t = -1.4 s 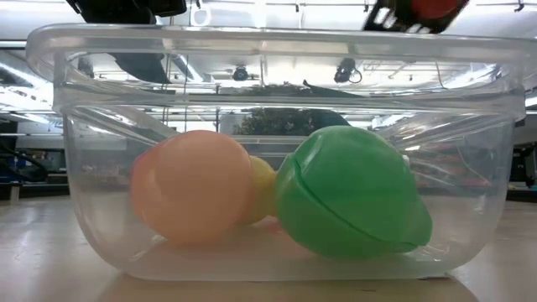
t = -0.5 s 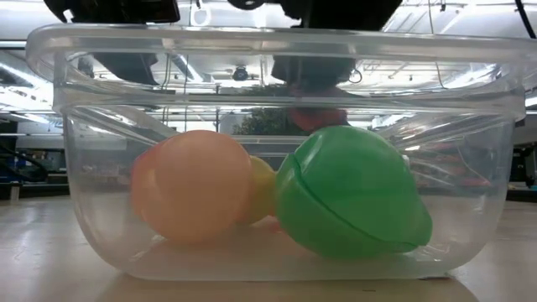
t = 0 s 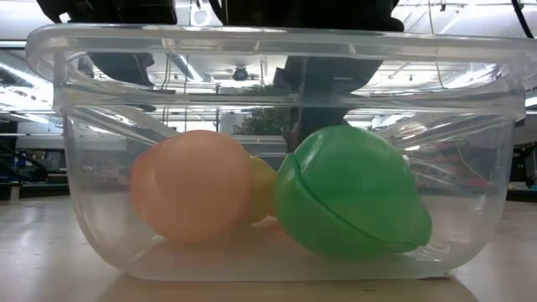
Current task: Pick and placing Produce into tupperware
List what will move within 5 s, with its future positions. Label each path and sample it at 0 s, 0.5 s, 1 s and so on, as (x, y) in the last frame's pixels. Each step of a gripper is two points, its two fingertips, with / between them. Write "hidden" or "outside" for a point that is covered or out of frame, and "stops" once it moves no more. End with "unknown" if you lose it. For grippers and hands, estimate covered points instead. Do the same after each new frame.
red toy fruit: (315, 151) hidden hidden hidden (300, 194) stops
robot's left gripper: (154, 108)/(150, 105) (153, 108)/(150, 105) (153, 108)/(150, 105) (154, 108)/(150, 105) (154, 108)/(150, 105) (151, 109)/(148, 106) (149, 57)/(147, 52) (142, 9)/(142, 1) (142, 21)/(140, 13) (141, 23)/(140, 15) (140, 26)/(139, 19)
robot's right gripper: (305, 147)/(298, 156) (302, 151)/(296, 161) (299, 182)/(295, 189) (312, 172)/(302, 187) (289, 48)/(288, 67) (278, 126)/(276, 131) (266, 141)/(266, 144) (265, 140)/(266, 144) (265, 140)/(265, 144) (277, 170)/(272, 172) (284, 197)/(276, 195)

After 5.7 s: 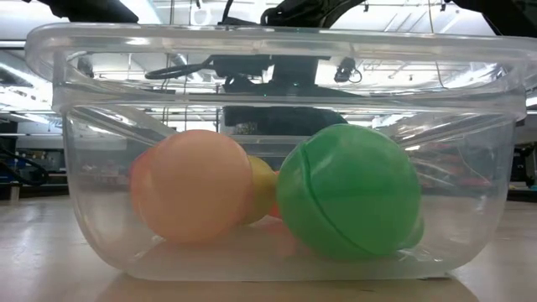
yellow toy lemon: hidden hidden hidden (299, 24) (299, 70) (302, 108) (305, 129) (313, 140) (327, 159) (347, 182) (351, 186)
green toy pear: (349, 192) (349, 192) (349, 192) (349, 192) (349, 192) (349, 192) (349, 192) (349, 192) (353, 193) (329, 193) (322, 193)
robot's right gripper: (276, 198)/(271, 197) (275, 186)/(271, 185) (278, 81)/(276, 93) outside/(318, 16) (330, 40)/(299, 72) (330, 153)/(297, 157) (334, 151)/(299, 157) (348, 166)/(311, 170) (353, 164)/(306, 169) (309, 43)/(274, 70) (306, 17)/(306, 18)

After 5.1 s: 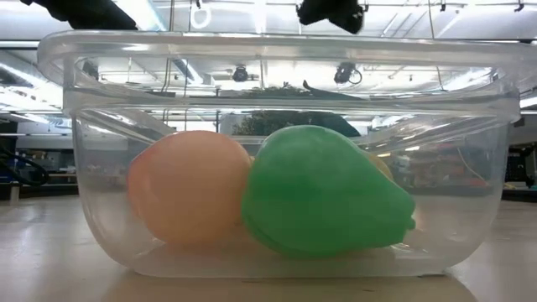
robot's left gripper: (137, 30)/(135, 25) (141, 34)/(140, 31) (141, 35)/(140, 31) (140, 37)/(140, 33) (140, 37)/(140, 33) (140, 38)/(139, 33) (139, 38)/(139, 34) (139, 38)/(139, 33) (142, 35)/(142, 33) outside outside
robot's right gripper: (302, 15)/(302, 16) (350, 32)/(350, 32) (398, 38)/(398, 38) (420, 41)/(420, 41) (425, 47)/(425, 47) (425, 35)/(425, 35) (428, 69)/(428, 69) (428, 88)/(428, 88) stops

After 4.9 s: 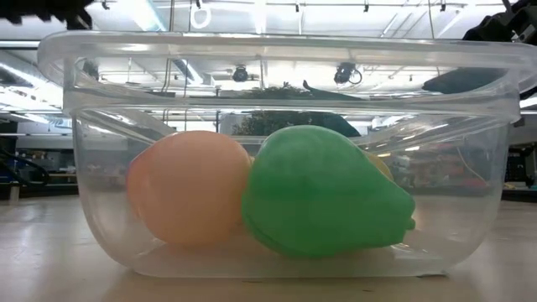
robot's left gripper: outside (112, 11)/(111, 10) (128, 33)/(128, 33) (140, 73)/(140, 72) (133, 70)/(133, 69) (140, 75)/(139, 73) stops

